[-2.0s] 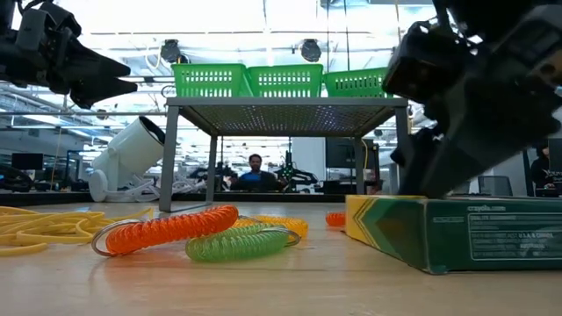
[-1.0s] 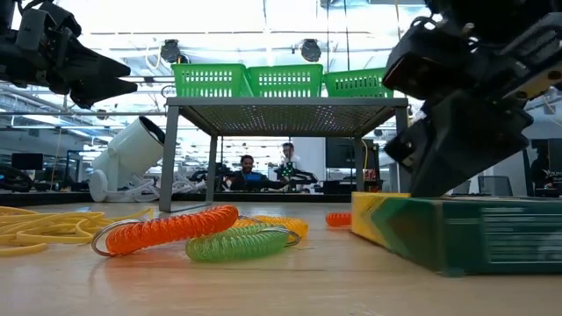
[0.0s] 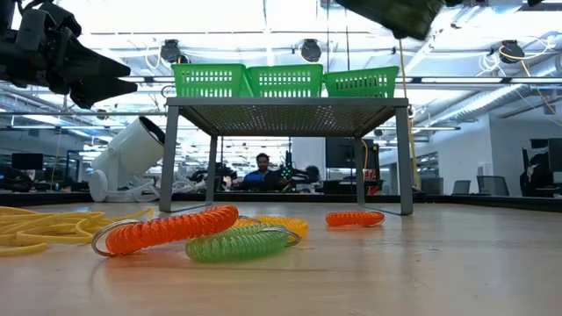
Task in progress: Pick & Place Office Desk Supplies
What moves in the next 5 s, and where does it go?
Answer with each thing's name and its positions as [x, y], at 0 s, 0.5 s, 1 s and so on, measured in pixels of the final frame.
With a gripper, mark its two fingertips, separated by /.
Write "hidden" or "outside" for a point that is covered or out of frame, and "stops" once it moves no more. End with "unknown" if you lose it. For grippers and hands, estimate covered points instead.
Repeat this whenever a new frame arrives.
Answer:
green and yellow Crayola box: [388, 3] [376, 23] [365, 44] [353, 65] [353, 64] [352, 73] stops
robot's right gripper: outside outside [359, 43]/[359, 43] [357, 51]/[357, 51] [359, 55]/[359, 55] [366, 69]/[366, 69] [362, 63]/[362, 63] [358, 11]/[358, 11] [388, 7]/[388, 7] [403, 86]/[403, 86] [419, 100]/[419, 100]

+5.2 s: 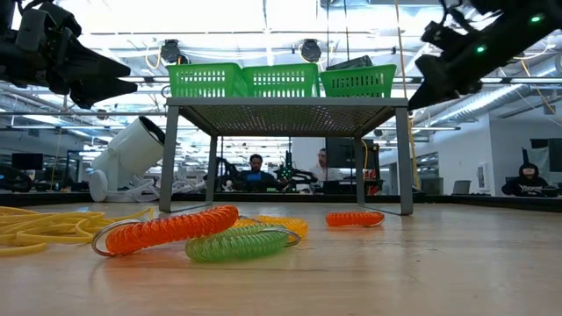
robot's left gripper: [138, 86]/[130, 71] [138, 86]/[130, 71] [138, 86]/[130, 71] [138, 86]/[130, 71] [138, 80]/[131, 63] [137, 99]/[144, 81] [161, 96]/[170, 83] [176, 102]/[187, 91] [178, 106]/[187, 97] [173, 107]/[184, 103] [166, 65]/[178, 61]
robot's right gripper: [407, 109]/[407, 109] [388, 109]/[388, 109] [378, 106]/[378, 106] [390, 105]/[390, 105] [411, 62]/[411, 62] [412, 56]/[412, 56] [412, 57]/[412, 57] [412, 57]/[412, 57] [412, 58]/[412, 58] [413, 65]/[413, 65] [413, 65]/[413, 65]

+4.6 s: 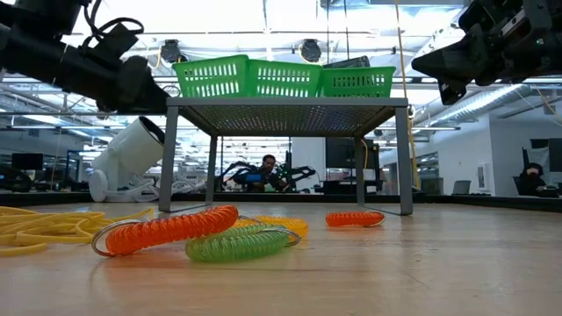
yellow rubber band: [114, 221] [114, 221] [114, 221] [114, 221] [114, 221] [114, 221] [114, 221] [115, 222] [116, 222] [120, 223] [127, 223]
robot's left gripper: [171, 109]/[183, 106] [161, 50]/[175, 45] [158, 68]/[172, 66] [165, 86]/[177, 81] [166, 57]/[169, 42] [135, 85]/[120, 68] [154, 184]/[153, 192] [154, 218]/[146, 228] [156, 222]/[155, 223] [177, 212]/[175, 217] [183, 230]/[179, 239]
robot's right gripper: [413, 65]/[413, 65] [413, 66]/[413, 66] [414, 67]/[414, 67] [414, 67]/[414, 67] [414, 68]/[414, 68] [414, 72]/[414, 72] [414, 73]/[414, 73] [416, 82]/[416, 82] [417, 84]/[417, 84] stops

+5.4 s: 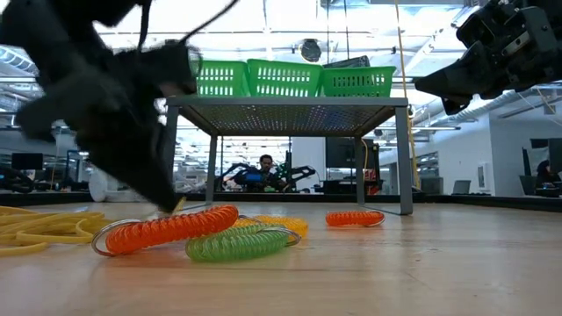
yellow rubber band: [136, 219] [209, 128] hidden hidden [221, 14] [230, 62] [222, 69] [223, 70] [223, 61] hidden hidden
robot's left gripper: [183, 201]/[182, 202] [201, 66]/[201, 66] outside outside [226, 9]/[226, 9] [229, 35]/[230, 35] [216, 45]/[223, 44] [213, 47]/[224, 45] [209, 42]/[221, 30] [206, 64]/[219, 49] [212, 6]/outside

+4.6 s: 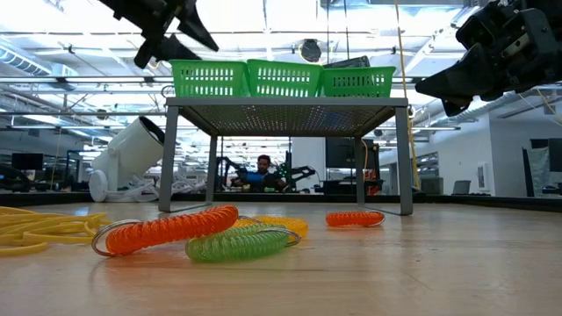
yellow rubber band: [37, 224] [37, 224] [37, 224] [37, 224] [37, 224] [37, 224] [38, 220] [41, 202] [90, 135] [139, 63] [171, 5]
robot's left gripper: [208, 62]/[220, 47] outside outside [71, 110]/[36, 79] outside outside outside [9, 184]/[7, 184] [92, 50]/[92, 49] outside outside
robot's right gripper: [417, 88]/[417, 88] [417, 88]/[417, 88] [442, 64]/[442, 64] [447, 67]/[447, 67] stops

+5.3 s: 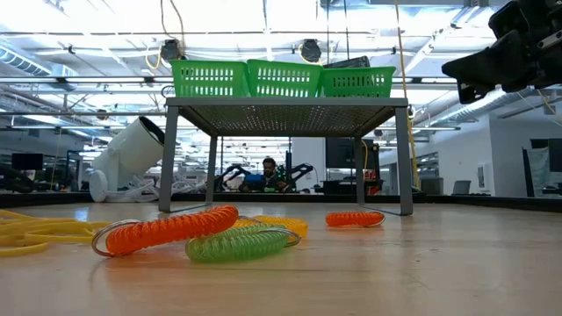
yellow rubber band: [173, 14] [195, 14] [210, 45] [213, 61] [207, 66] hidden hidden hidden hidden hidden hidden
robot's left gripper: outside outside outside [225, 18]/[225, 18] [221, 21]/[223, 20] [220, 7]/[223, 6] outside [121, 12]/outside [73, 144]/[44, 125] outside outside

